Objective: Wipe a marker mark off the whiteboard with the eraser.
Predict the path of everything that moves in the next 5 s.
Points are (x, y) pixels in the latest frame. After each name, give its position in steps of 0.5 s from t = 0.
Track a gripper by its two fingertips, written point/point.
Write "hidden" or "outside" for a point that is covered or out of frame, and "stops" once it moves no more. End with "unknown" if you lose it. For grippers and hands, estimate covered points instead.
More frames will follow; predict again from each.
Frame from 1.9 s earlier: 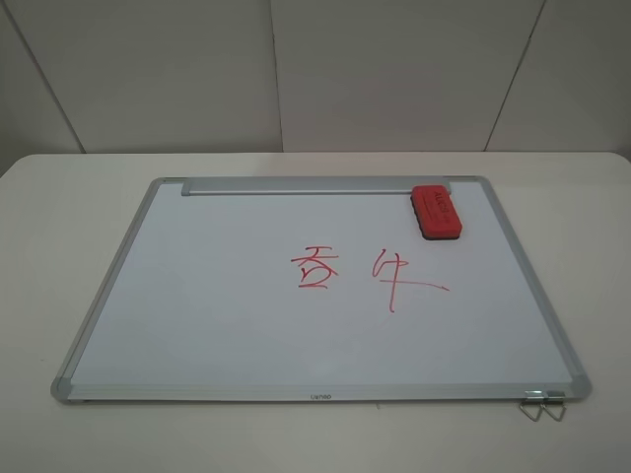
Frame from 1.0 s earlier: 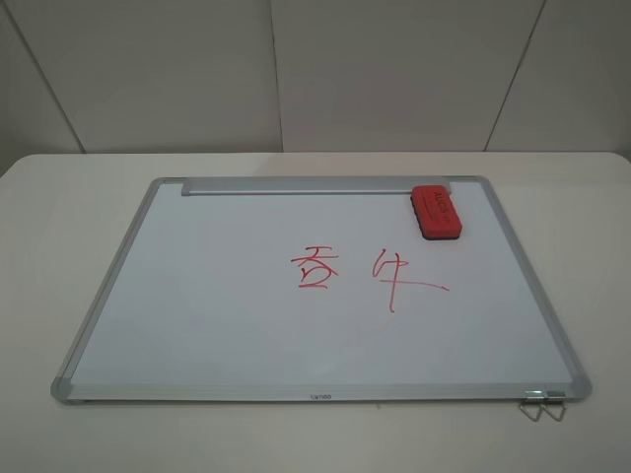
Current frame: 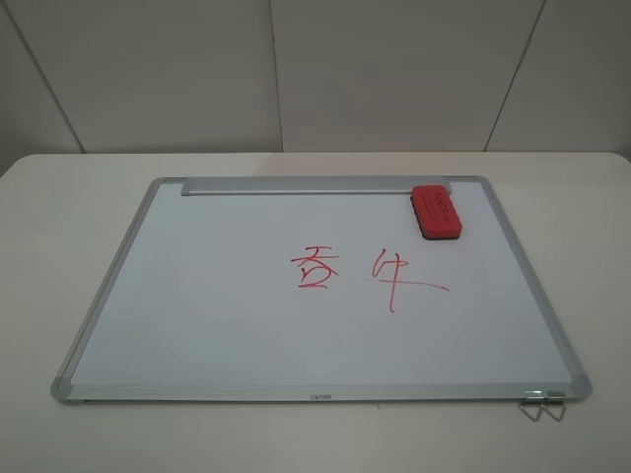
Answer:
red whiteboard eraser: (436, 212) (436, 212) (436, 212) (436, 212) (436, 212) (437, 212) (439, 213) (405, 197) (352, 208) (338, 226) (324, 244)
black robot gripper: outside (546, 218)/(629, 219) (432, 189)/(499, 187) (423, 198)/(484, 194) (413, 208)/(470, 201) (415, 212)/(462, 205) (419, 214)/(457, 207) (386, 199)/(422, 188) (338, 216)/(363, 197) (328, 239)/(342, 213) (314, 259)/(327, 231)

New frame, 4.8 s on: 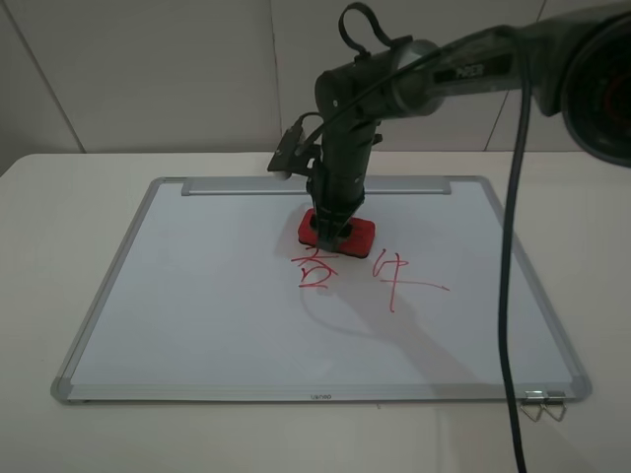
red whiteboard eraser: (336, 234) (307, 260) (279, 284) (271, 292) (325, 240) (340, 232) (298, 271) (279, 289) (313, 271) (340, 247) (372, 200)
black robot gripper: (327, 248)/(339, 221) (295, 275)/(309, 246) (265, 300)/(280, 269) (255, 307)/(273, 276) (308, 249)/(332, 226) (321, 239)/(347, 217) (276, 279)/(306, 254) (257, 298)/(288, 271) (292, 280)/(321, 254) (320, 254)/(350, 232) (351, 205)/(385, 188)

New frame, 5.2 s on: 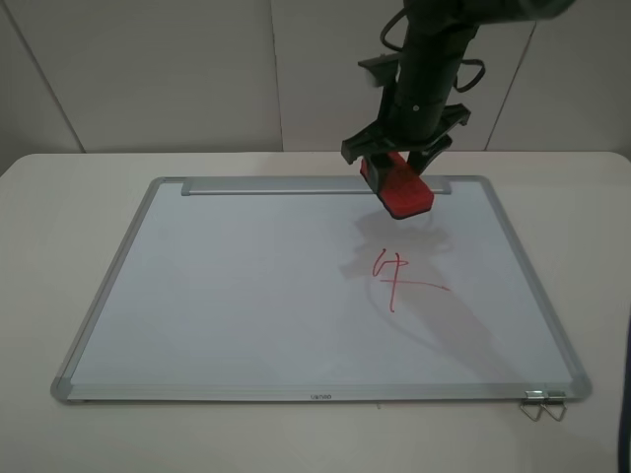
red whiteboard eraser: (396, 184) (478, 228) (513, 280) (517, 310) (516, 308) (512, 311) stops
black robot gripper: (375, 190)/(412, 174) (454, 229)/(498, 222) (488, 278)/(536, 274) (491, 306)/(540, 302) (490, 304)/(540, 300) (484, 303)/(544, 299) outside outside outside outside outside

